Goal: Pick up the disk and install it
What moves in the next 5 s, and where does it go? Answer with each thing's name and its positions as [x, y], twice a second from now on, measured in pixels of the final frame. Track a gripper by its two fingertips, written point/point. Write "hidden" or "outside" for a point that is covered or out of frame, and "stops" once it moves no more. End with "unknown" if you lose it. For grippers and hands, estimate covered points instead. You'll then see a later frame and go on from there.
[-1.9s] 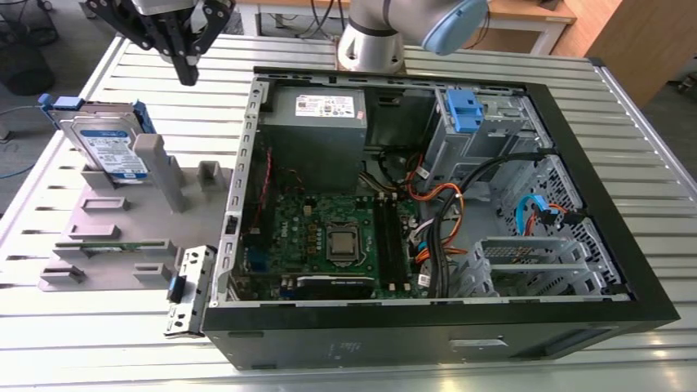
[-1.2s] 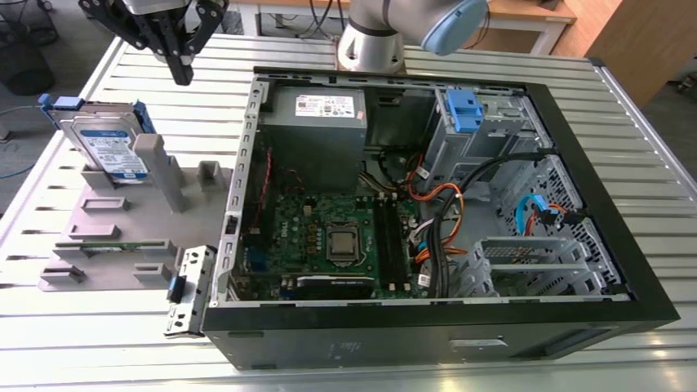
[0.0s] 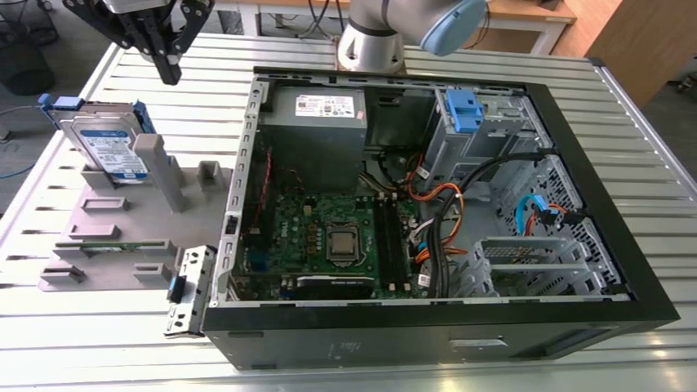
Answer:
gripper: [177, 80]/[176, 80] [173, 80]/[173, 80] [170, 79]/[169, 79] [167, 79]/[166, 79] [164, 79]/[163, 79] [159, 79]/[158, 79] [152, 79]/[152, 79] [145, 79]/[144, 79] [137, 78]/[137, 78] [130, 78]/[129, 78] [123, 78]/[123, 78]

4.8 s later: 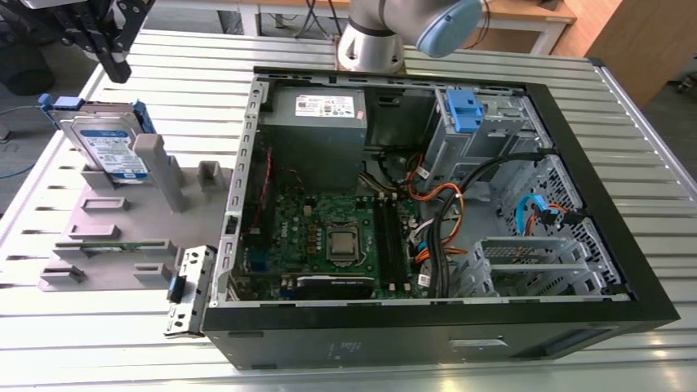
gripper: [126, 78]/[125, 78] [119, 78]/[119, 78] [113, 78]/[113, 77] [110, 77]/[109, 77] [108, 77]/[108, 77] [108, 78]/[107, 78] [106, 79]/[106, 79] [104, 81]/[104, 81] [102, 84]/[101, 84] [99, 87]/[98, 87] [96, 89]/[96, 89]

